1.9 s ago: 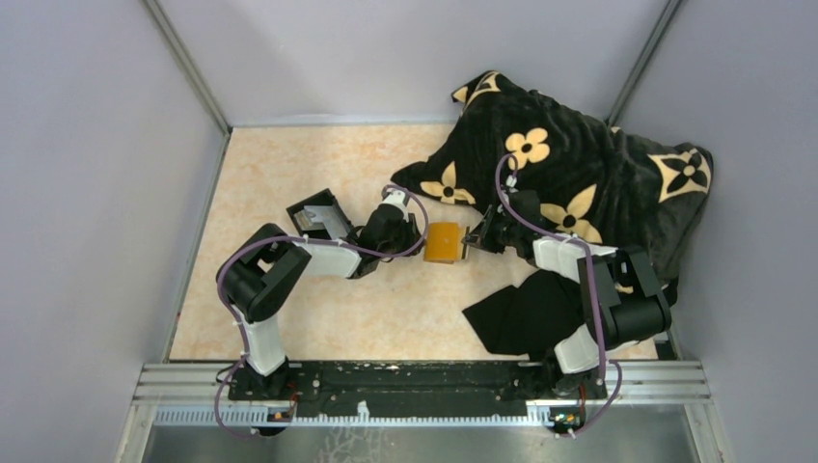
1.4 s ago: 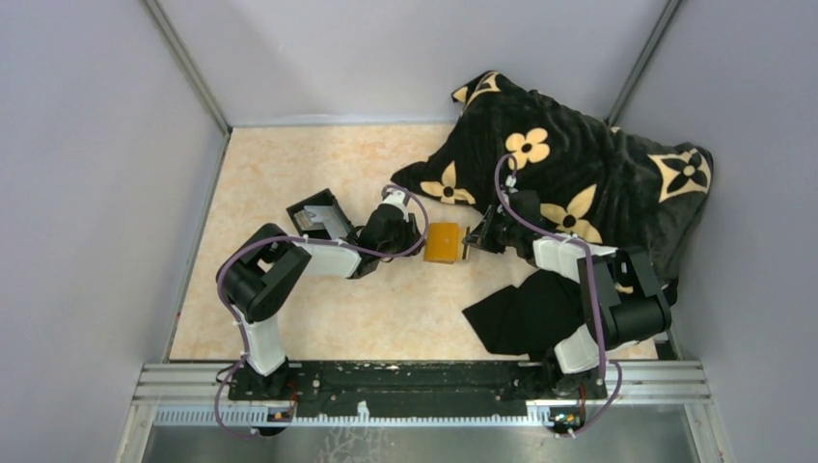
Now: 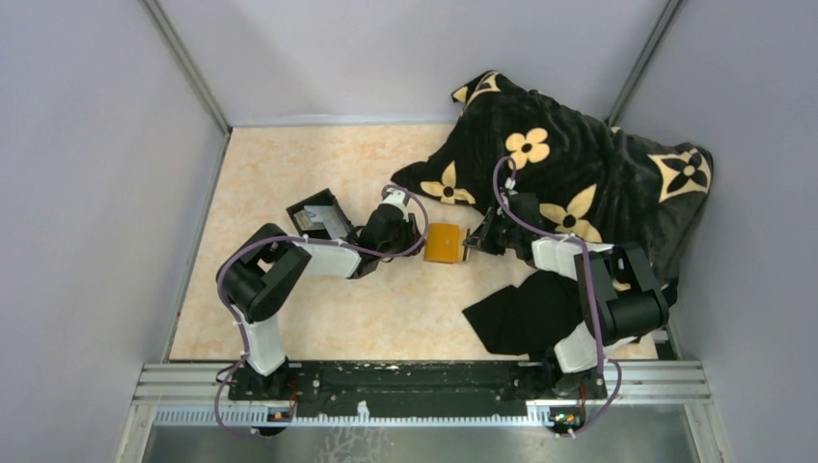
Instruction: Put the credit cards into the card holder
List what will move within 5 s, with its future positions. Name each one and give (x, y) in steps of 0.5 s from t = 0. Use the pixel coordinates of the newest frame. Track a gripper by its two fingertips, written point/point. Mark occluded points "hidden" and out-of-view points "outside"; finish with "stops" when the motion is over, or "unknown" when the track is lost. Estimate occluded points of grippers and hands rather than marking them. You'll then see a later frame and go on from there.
gold card with black stripe: (465, 244) (465, 244) (465, 244) (465, 244) (465, 244) (463, 241) (460, 240) (455, 236) (444, 233) (436, 235) hidden
robot's right gripper: (465, 242)/(465, 243) (464, 242)/(464, 242) (464, 242)/(465, 242) (464, 242)/(465, 242) (464, 240)/(464, 240) (461, 238)/(461, 239) (457, 236)/(457, 236) (455, 236)/(455, 236) (439, 230)/(439, 230) (433, 234)/(434, 234) (429, 234)/(429, 234)

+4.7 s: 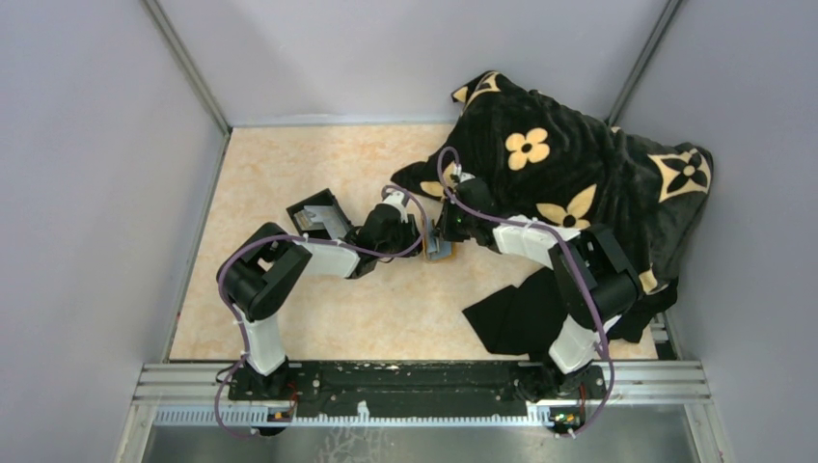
orange card holder with blue sleeves: (437, 240) (425, 243) (414, 245) (406, 247) stops
robot's left gripper: (421, 244)/(427, 244) (419, 243)/(425, 243) (384, 261)/(392, 260) (377, 253)/(385, 251) (389, 256)/(396, 254) (398, 255)/(404, 253) stops
robot's right gripper: (432, 234)/(432, 234) (426, 233)/(426, 233) (412, 236)/(413, 236) (412, 236)/(412, 236) (411, 237)/(411, 237) (410, 238)/(410, 237) (413, 242)/(413, 242) stops

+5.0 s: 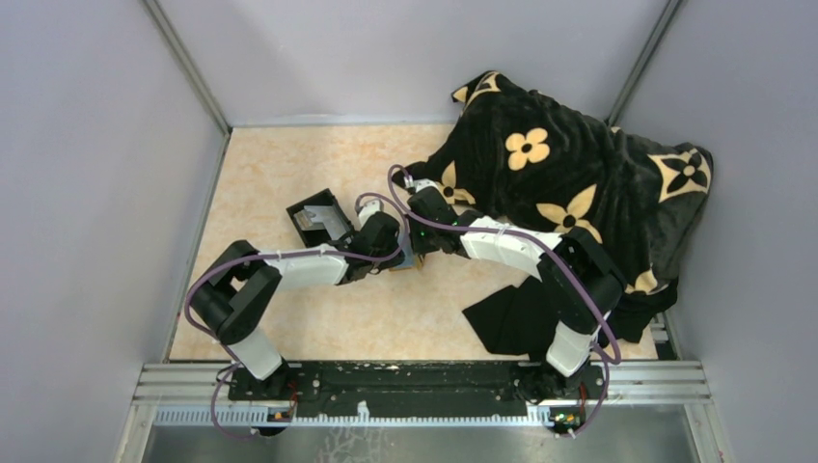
orange card holder with blue sleeves: (401, 251) (401, 251) (400, 252) (400, 252) (404, 253) (407, 255) (411, 255) (414, 252) (420, 247) stops
robot's left gripper: (396, 255)/(401, 254) (387, 262)/(392, 260) (387, 262)/(392, 260) (388, 261)/(393, 259) (374, 266)/(380, 265) (379, 259)/(385, 257) (392, 258)/(398, 257) stops
robot's right gripper: (414, 244)/(415, 244) (414, 245)/(414, 245) (409, 249)/(410, 249) (409, 248)/(409, 247) (413, 244)/(413, 244) (415, 240)/(415, 240) (415, 240)/(415, 240) (417, 239)/(417, 239) (428, 223)/(428, 223) stops

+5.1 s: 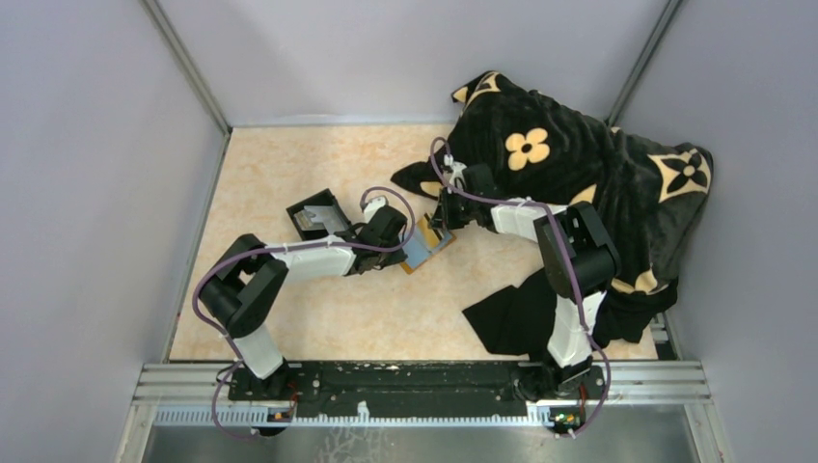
gold card with black stripe: (429, 231) (429, 229) (427, 230) (426, 236) (424, 239) (422, 239) (421, 239) (418, 239) (415, 239) stops
robot's right gripper: (431, 225)/(431, 225) (429, 223)/(429, 223) (425, 223)/(425, 223) (425, 230)/(425, 230) (423, 233)/(423, 233) (420, 233)/(421, 233) (418, 234)/(419, 234) (414, 235)/(415, 235) (413, 232)/(413, 232) (410, 233)/(410, 233) (398, 235)/(406, 236)

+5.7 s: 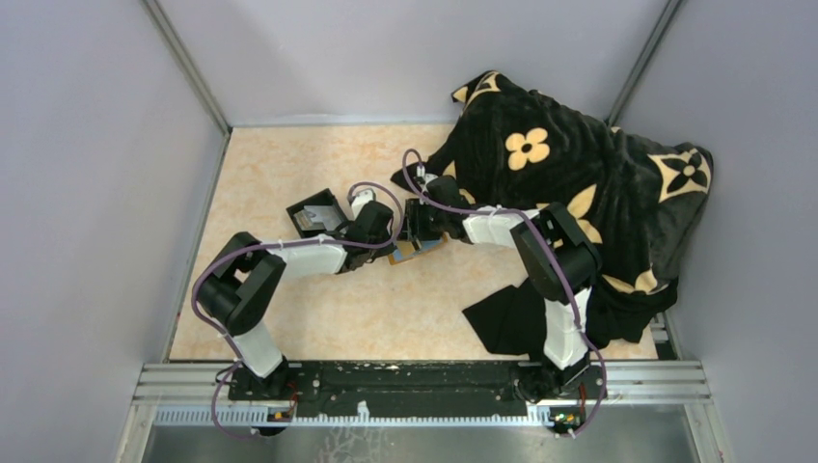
robot's left gripper: (385, 246)/(389, 244) (385, 246)/(388, 245) (373, 258)/(379, 256) (371, 259)/(377, 256) (376, 254)/(381, 252) (377, 252)/(382, 250) (379, 251)/(384, 249) (374, 252)/(382, 249) (361, 259)/(374, 255) (349, 267)/(364, 261) (337, 250)/(351, 244)
robot's right gripper: (400, 237)/(413, 236) (402, 238)/(417, 236) (401, 241)/(416, 238) (403, 240)/(416, 238) (400, 242)/(414, 239) (395, 245)/(410, 242) (393, 247)/(407, 244) (393, 247)/(408, 244) (392, 244)/(409, 241) (395, 239)/(413, 234) (358, 218)/(375, 208)

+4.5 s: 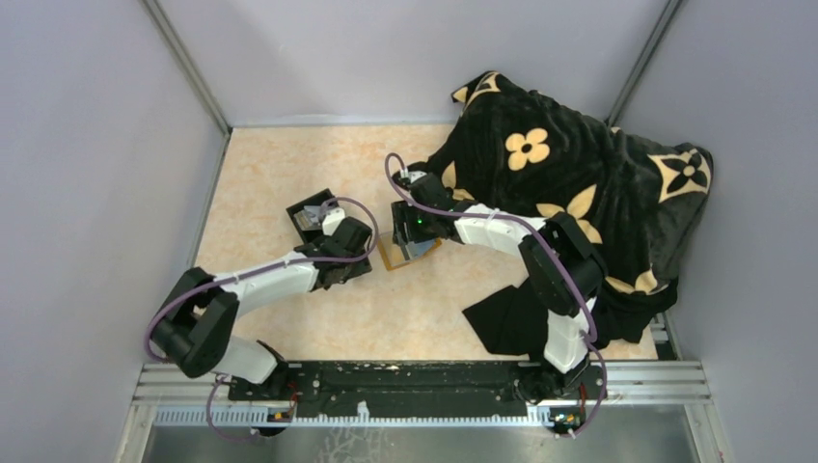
silver card with black stripe: (318, 220) hidden hidden hidden hidden hidden hidden hidden (322, 218) (366, 201) (390, 200)
robot's left gripper: (350, 268)/(365, 263) (338, 252)/(352, 245) (329, 234)/(342, 228) (322, 229)/(334, 225) (323, 230)/(335, 227) (323, 231)/(335, 228) (323, 231)/(336, 228) (315, 214)/(328, 209) (300, 197)/(312, 190) (317, 199)/(330, 193) (352, 215)/(363, 213)
robot's right gripper: (394, 240)/(413, 235) (365, 220)/(383, 212) (328, 228)/(343, 216) (317, 236)/(332, 223) (324, 240)/(338, 227) (329, 240)/(339, 229) (339, 231)/(340, 230) (340, 229)/(340, 229) (347, 216)/(347, 215) (369, 200)/(369, 200) (389, 204)/(389, 204)

